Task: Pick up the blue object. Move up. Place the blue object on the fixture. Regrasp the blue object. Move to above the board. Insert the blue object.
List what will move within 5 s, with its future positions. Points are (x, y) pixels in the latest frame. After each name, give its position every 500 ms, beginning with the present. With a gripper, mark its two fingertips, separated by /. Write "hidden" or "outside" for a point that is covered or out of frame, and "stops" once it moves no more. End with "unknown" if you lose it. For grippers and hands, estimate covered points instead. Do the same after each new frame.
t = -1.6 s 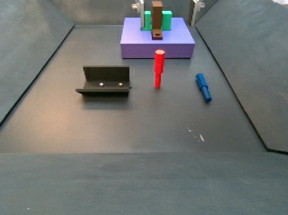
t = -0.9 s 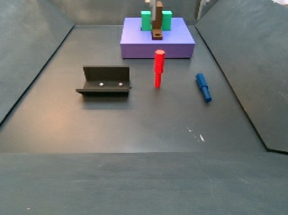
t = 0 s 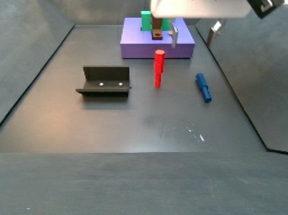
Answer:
gripper: (174, 46)/(206, 46) (179, 56)/(210, 56) (183, 62)/(213, 61) (188, 65)/(219, 65) (187, 73)/(216, 73) (186, 75)/(215, 75) (185, 75)/(213, 76) (185, 79)/(214, 79) stops

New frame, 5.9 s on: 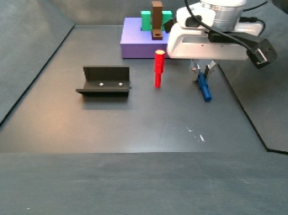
blue peg: (204, 87) (204, 85) (205, 81) (209, 71) (201, 63) (184, 51) (169, 50) (154, 52) (140, 54) (128, 56) (116, 57)
gripper: (192, 78)/(205, 78) (191, 75)/(204, 76) (193, 77)/(206, 78) (195, 63)/(209, 64) (189, 56)/(204, 57) (172, 40)/(188, 42) (158, 34)/(175, 36) (143, 39)/(160, 40) (131, 46)/(147, 47) (119, 47)/(135, 48) (108, 40)/(124, 42)

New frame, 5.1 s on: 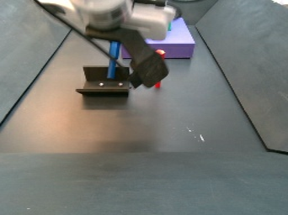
blue peg: (113, 57) (105, 62) (102, 65) (103, 70) stops
gripper: (106, 38)/(123, 41) (98, 42)/(113, 44) (94, 51)/(108, 53) (96, 55)/(110, 57) (95, 54)/(110, 55) (97, 57)/(111, 58) (88, 56)/(119, 59) (78, 36)/(113, 39) (62, 28)/(99, 31) (59, 29)/(96, 31) (62, 26)/(100, 26)

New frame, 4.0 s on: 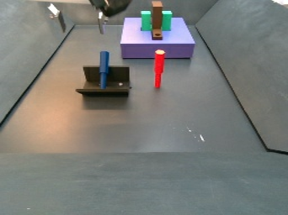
gripper: (62, 28)/(99, 31) (59, 29)/(96, 31) (62, 26)/(100, 26) (65, 28)/(103, 29) (81, 40)/(116, 39) (87, 52)/(120, 50) (88, 54)/(121, 52) (86, 57)/(119, 54) (87, 59)/(119, 55) (86, 61)/(117, 57) (88, 63)/(119, 60)

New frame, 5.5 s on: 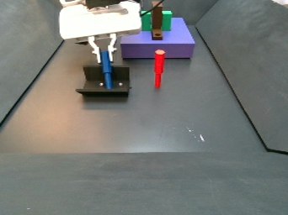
blue peg: (107, 69) (109, 69) (110, 69) (108, 57) (102, 24) hidden hidden hidden hidden hidden hidden
gripper: (98, 63)/(112, 61) (100, 63)/(114, 61) (101, 63)/(115, 61) (99, 53)/(113, 51) outside outside outside outside outside outside outside

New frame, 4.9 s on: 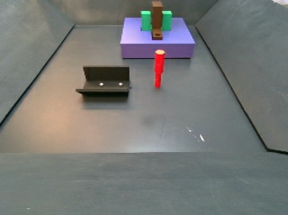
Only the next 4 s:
blue peg: hidden hidden (155, 4) (154, 4) (154, 5) (154, 6) (154, 6) (153, 9) (153, 13)
gripper: outside outside outside outside outside outside outside outside (147, 6)/(157, 5)

